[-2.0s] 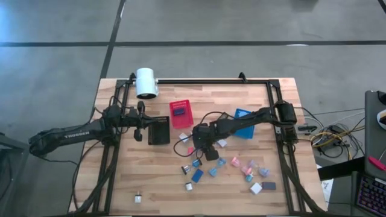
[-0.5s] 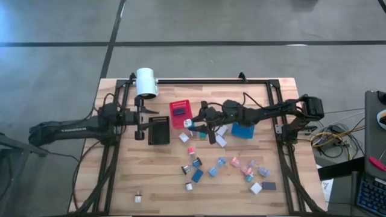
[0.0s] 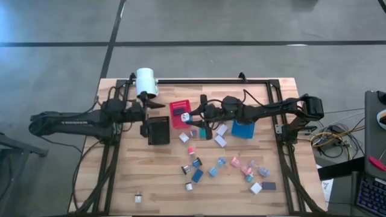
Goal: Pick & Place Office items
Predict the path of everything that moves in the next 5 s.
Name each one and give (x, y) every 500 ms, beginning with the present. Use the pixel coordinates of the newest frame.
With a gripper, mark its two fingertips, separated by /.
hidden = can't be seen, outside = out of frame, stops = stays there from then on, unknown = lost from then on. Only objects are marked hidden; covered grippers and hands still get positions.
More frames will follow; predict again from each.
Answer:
small teal and white stamp: (186, 118) (185, 116) (185, 116) (185, 116) (185, 116) (185, 117) (173, 116) (163, 121) (158, 124) stops
robot's left gripper: (166, 106)/(166, 118) (181, 109)/(181, 121) (187, 109)/(187, 121) (187, 113)/(187, 120) (187, 114)/(187, 121) (186, 114)/(185, 121) (173, 113)/(173, 120) (162, 118)/(162, 123) (158, 122)/(160, 126) stops
robot's right gripper: (186, 121)/(186, 116) (185, 120)/(185, 114) (185, 120)/(185, 114) (185, 120)/(185, 115) (185, 120)/(185, 115) (185, 121)/(184, 112) (191, 122)/(190, 113) (218, 120)/(218, 117) (227, 122)/(227, 122) stops

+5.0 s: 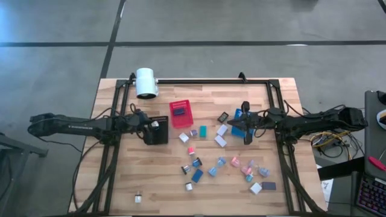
purple hourglass timer: (258, 168) (258, 168) (258, 168) (258, 168) (258, 168) (258, 168) (258, 168) (258, 168) (258, 168) (258, 168) (254, 160)
robot's left gripper: (156, 122)/(158, 127) (157, 119)/(160, 126) (159, 108)/(161, 113) (157, 118)/(157, 118) stops
robot's right gripper: (227, 122)/(227, 122) (227, 122)/(227, 122) (227, 122)/(227, 122) (226, 122)/(226, 122) (223, 129)/(223, 129) (231, 146)/(231, 144) (248, 165)/(251, 157) (260, 174)/(267, 166) (261, 176)/(266, 168) (262, 174)/(266, 169) (259, 168)/(262, 163)

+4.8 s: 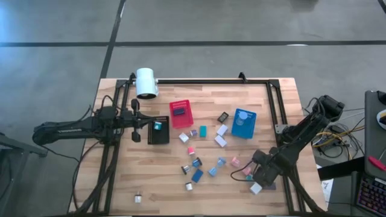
purple hourglass timer: (258, 168) (247, 148) (226, 138) (204, 128) (195, 126) (194, 126) (193, 126) (190, 124) (178, 120) (170, 122) (176, 124)
robot's left gripper: (155, 119)/(156, 119) (155, 119)/(155, 120) (159, 119)/(159, 120) (175, 118)/(174, 130) (190, 113)/(188, 131) (196, 115)/(194, 132) (196, 119)/(195, 128) (194, 118)/(193, 127) (173, 113)/(172, 123) (163, 118)/(161, 128) (172, 120)/(170, 130)
robot's right gripper: (261, 172)/(263, 167) (249, 154)/(252, 149) (226, 128)/(227, 122) (213, 129)/(213, 123) (207, 127)/(207, 121) (206, 127)/(206, 121) (206, 127)/(206, 121) (205, 127)/(205, 119) (204, 124)/(205, 112) (204, 129)/(205, 116) (193, 131)/(196, 116)

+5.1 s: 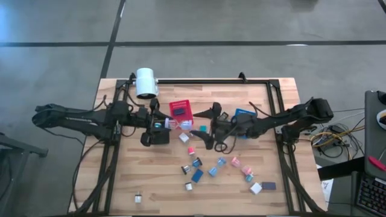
purple hourglass timer: (179, 124) (180, 124) (180, 125) (182, 125) (194, 122) (217, 114) (240, 113) (251, 117) (253, 119) (250, 118) (248, 118)
robot's left gripper: (173, 120)/(171, 129) (175, 119)/(173, 129) (175, 120)/(173, 129) (175, 120)/(173, 129) (161, 115)/(157, 133) (149, 124)/(149, 127) (153, 123)/(153, 123) stops
robot's right gripper: (190, 131)/(193, 116) (184, 134)/(186, 120) (184, 130)/(187, 120) (185, 130)/(186, 122) (197, 126)/(198, 117) (222, 117)/(223, 109) (244, 117)/(247, 110) (256, 119)/(260, 113) (255, 122)/(258, 116) (252, 121)/(255, 116) (251, 122)/(253, 117)

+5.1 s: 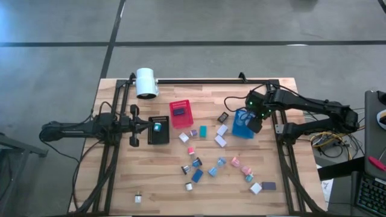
robot's left gripper: (153, 124)/(153, 124) (153, 124)/(153, 124) (153, 124)/(153, 124) (153, 124)/(153, 124) (153, 124)/(153, 124) (153, 124)/(153, 124) (153, 123)/(153, 123) (153, 123)/(153, 123) (155, 115)/(155, 116) (187, 112)/(187, 113) (204, 123)/(203, 132)
robot's right gripper: (251, 123)/(254, 117) (250, 123)/(253, 117) (248, 122)/(251, 117) (246, 121)/(249, 114) (240, 107)/(244, 98) (239, 111)/(239, 109) (238, 117)/(238, 117) (239, 119)/(239, 119) stops

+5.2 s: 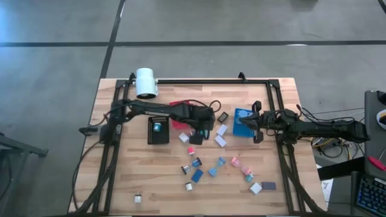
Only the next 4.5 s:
teal rectangular eraser: (203, 131) (203, 131) (203, 131) (203, 131) (203, 129) (182, 122) (157, 118) (150, 118) (150, 110) (167, 103)
robot's left gripper: (205, 122)/(202, 135) (204, 123)/(202, 137) (205, 124)/(202, 138) (204, 128)/(202, 138) (206, 124)/(204, 135) (185, 115)/(183, 128) (155, 109)/(155, 123) (152, 113)/(152, 126) (150, 110)/(149, 123) (168, 96)/(172, 107)

